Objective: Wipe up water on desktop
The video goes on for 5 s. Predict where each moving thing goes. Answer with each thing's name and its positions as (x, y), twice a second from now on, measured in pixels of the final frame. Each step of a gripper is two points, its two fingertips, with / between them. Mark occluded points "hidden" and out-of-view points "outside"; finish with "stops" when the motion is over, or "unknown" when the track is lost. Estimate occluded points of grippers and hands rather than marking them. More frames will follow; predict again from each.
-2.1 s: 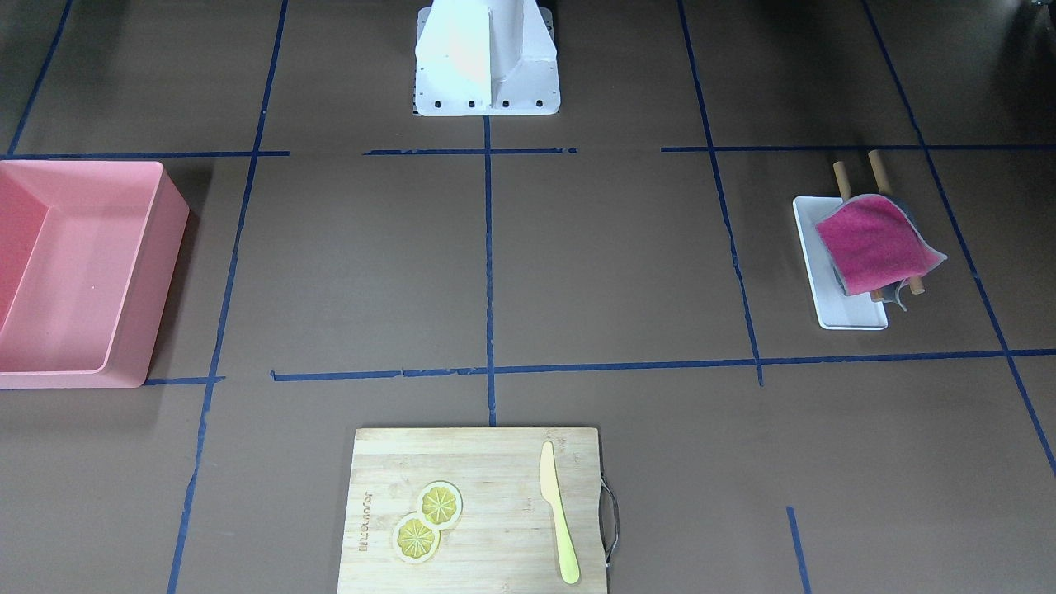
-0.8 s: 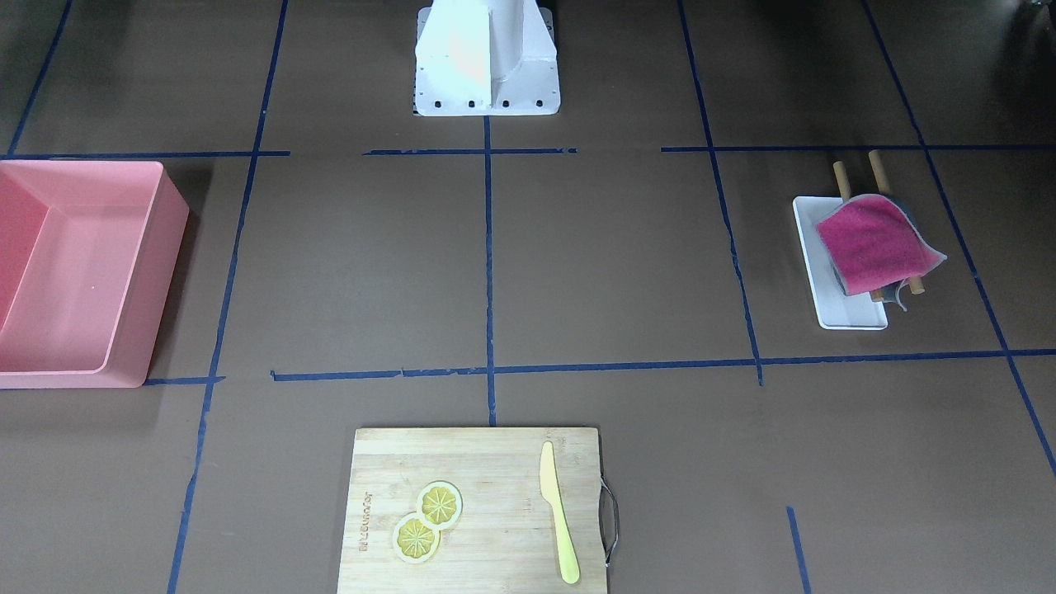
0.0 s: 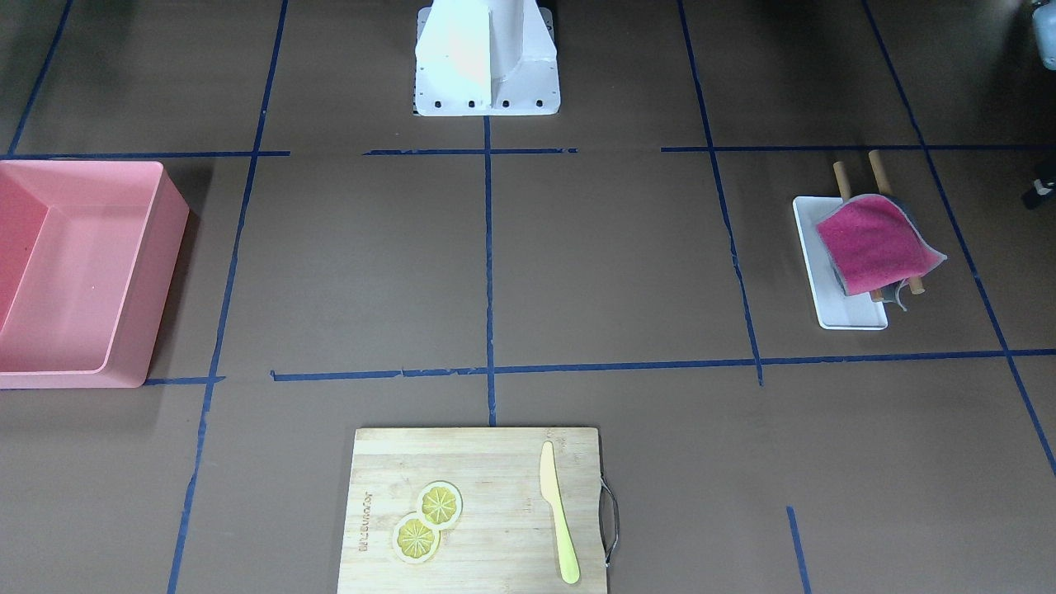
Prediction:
pink and grey cloth: (879, 246) (879, 246) (879, 246) (880, 246) (881, 248) (882, 249) (854, 266) (798, 281) (707, 270) (616, 259) (537, 248)
robot's left gripper: outside/(1031, 204) (990, 213)/(930, 210) (943, 219)/(889, 218) (924, 240)/(887, 239) (908, 241)/(900, 241) (910, 239)/(907, 239) (898, 254)/(895, 254) (827, 266)/(825, 267) (688, 247)/(686, 249) (602, 230)/(599, 232) (560, 228)/(558, 230)
robot's right gripper: outside outside outside outside outside outside outside outside (48, 238)/outside (263, 233)/(202, 291) (429, 209)/(381, 262)

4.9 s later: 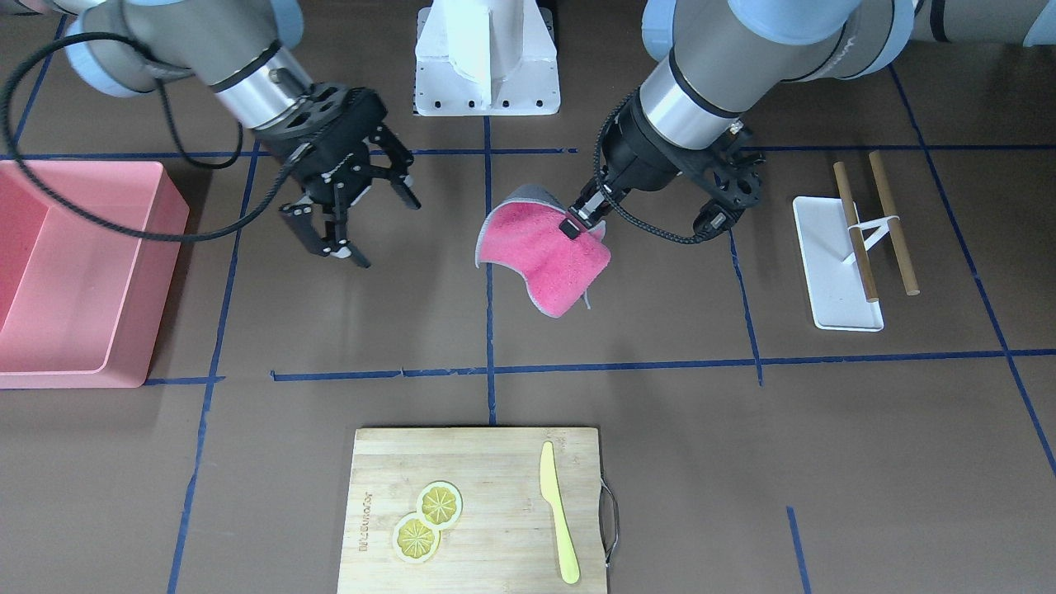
pink and grey cloth: (543, 251) (511, 235) (490, 223) (482, 222) (451, 235) (420, 249) (390, 261) (365, 263) (361, 260) (382, 250) (417, 254)
robot's left gripper: (569, 230)/(567, 232) (528, 214)/(526, 217) (510, 204)/(508, 206) (508, 201)/(504, 204) (531, 198)/(505, 214) (655, 223)/(600, 236) (808, 243)/(741, 239) (1014, 230)/(938, 216) outside outside outside
robot's right gripper: (412, 213)/(362, 267) (467, 196)/(423, 246) (480, 194)/(441, 239) (470, 218)/(463, 226) (460, 226)/(460, 227) (405, 252)/(404, 253) (365, 250)/(364, 250) (337, 240)/(335, 241) (324, 233)/(323, 233) (361, 224)/(360, 224) (459, 230)/(458, 230)

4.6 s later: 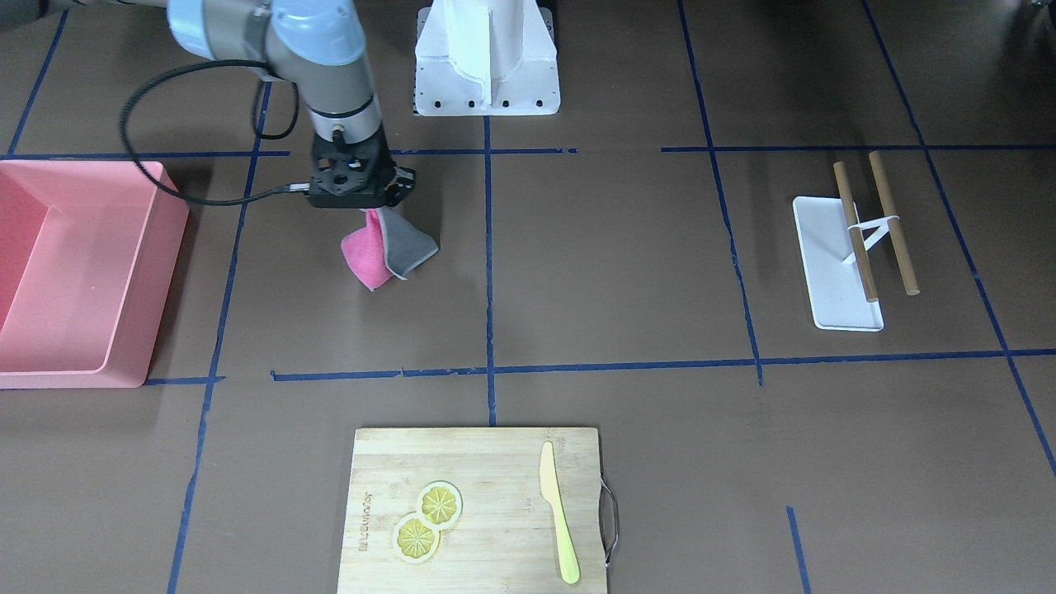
pink and grey cloth: (388, 248) (427, 256) (436, 262) (379, 261) (323, 261) (360, 259) (421, 258) (342, 261) (199, 249) (55, 237) (39, 260)
robot's right gripper: (381, 223)/(380, 223) (471, 237)/(471, 237) (419, 256)/(418, 256) (296, 246)/(295, 246) (307, 245)/(306, 245) (428, 238)/(427, 238) (435, 237)/(434, 237) (333, 228)/(332, 228) (144, 213)/(143, 213) outside outside

